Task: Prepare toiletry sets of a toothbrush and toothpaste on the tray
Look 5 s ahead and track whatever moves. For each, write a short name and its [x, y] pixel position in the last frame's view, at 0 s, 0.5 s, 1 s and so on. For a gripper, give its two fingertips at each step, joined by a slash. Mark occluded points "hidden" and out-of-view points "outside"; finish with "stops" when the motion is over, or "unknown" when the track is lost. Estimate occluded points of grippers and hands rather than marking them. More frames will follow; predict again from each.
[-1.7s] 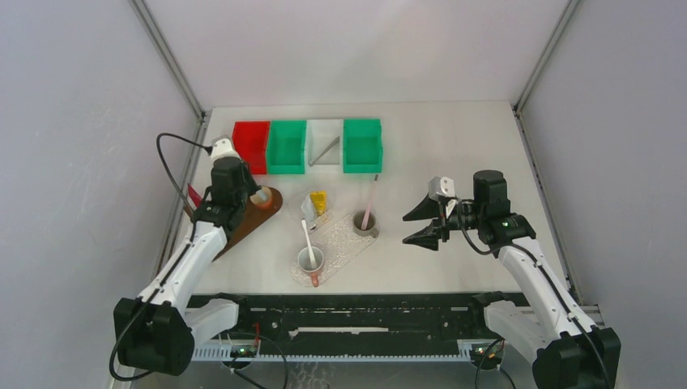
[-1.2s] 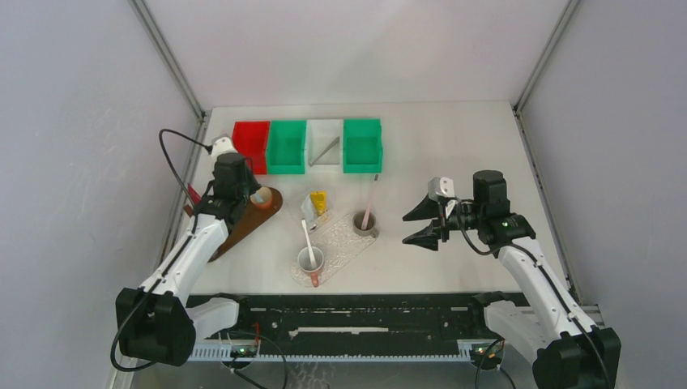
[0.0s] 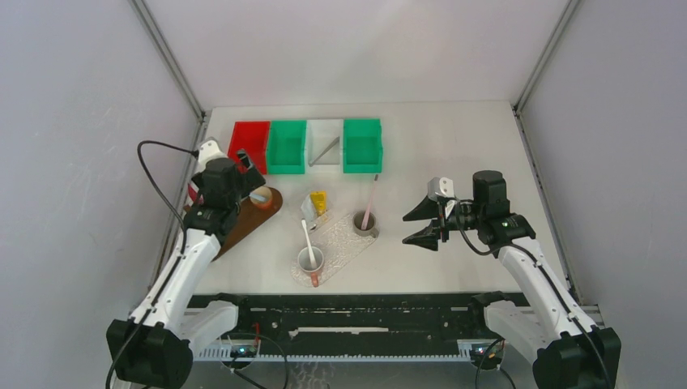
grey toothbrush: [325, 150] [325, 150] [325, 150] [325, 150] [325, 150] [323, 150] [320, 150] [321, 149] hidden [359, 179] [375, 224]
robot's left gripper: [226, 186]/[254, 170] [240, 173]/[268, 162] [270, 143]/[297, 142] [297, 132]/[314, 138] [308, 145]/[320, 150] [313, 149]/[323, 153] [317, 159]/[319, 160] [318, 147]/[318, 147] [319, 128]/[319, 128] [362, 207]/[362, 207] [370, 243]/[370, 243]
robot's right gripper: [402, 240]/[402, 219] [402, 239]/[402, 219] [403, 239]/[403, 218] [403, 239]/[403, 217] [400, 241]/[400, 220] [398, 242]/[398, 221] [398, 242]/[398, 221] [398, 243]/[398, 222] [400, 242]/[400, 221] [402, 251]/[401, 225] [405, 259]/[401, 232]

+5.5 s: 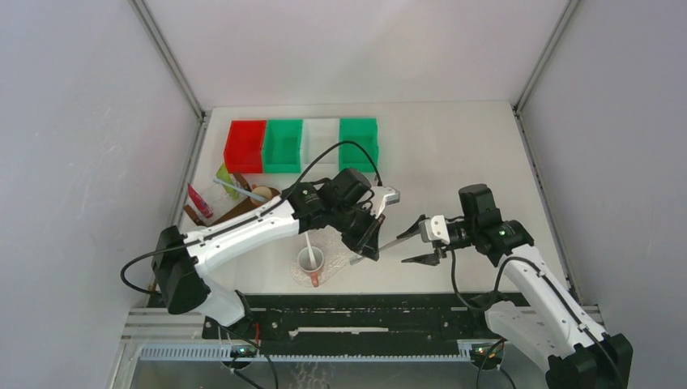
grey toothbrush: [380, 248] [382, 253] [384, 258] [386, 247] [387, 235] [388, 231] [388, 232] hidden hidden hidden hidden
robot's left gripper: [377, 257]/[377, 257] [379, 262]/[379, 262] [385, 241]/[391, 249] [346, 208]/[360, 239] [353, 206]/[364, 235] [387, 225]/[390, 236] [394, 224]/[394, 225] [351, 211]/[351, 212] [234, 174]/[235, 174] [185, 206]/[186, 205] [177, 217]/[178, 216]
robot's right gripper: [401, 260]/[396, 238] [396, 253]/[395, 249] [396, 256]/[396, 256] [397, 250]/[397, 250] [401, 238]/[401, 238] [400, 236]/[400, 236] [400, 238]/[400, 238] [402, 249]/[398, 224] stops

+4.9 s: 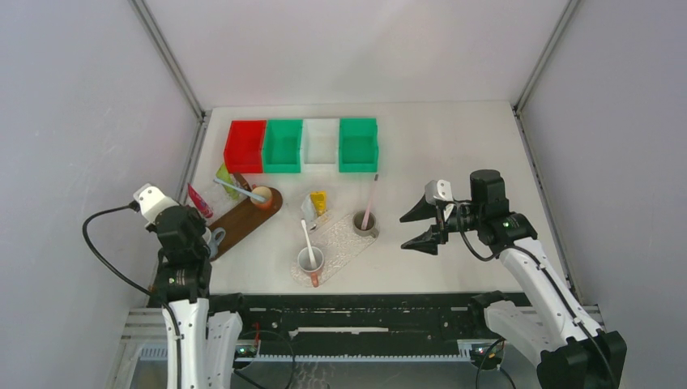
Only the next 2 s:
robot's left gripper: [176, 212]/[177, 211] [183, 224]/[184, 223] [181, 236]/[198, 217] [210, 207]/[232, 188] [214, 129]/[233, 136]
robot's right gripper: [401, 244]/[400, 220] [401, 244]/[400, 220] [401, 244]/[400, 220] [417, 223]/[425, 191] [460, 126]/[495, 92]

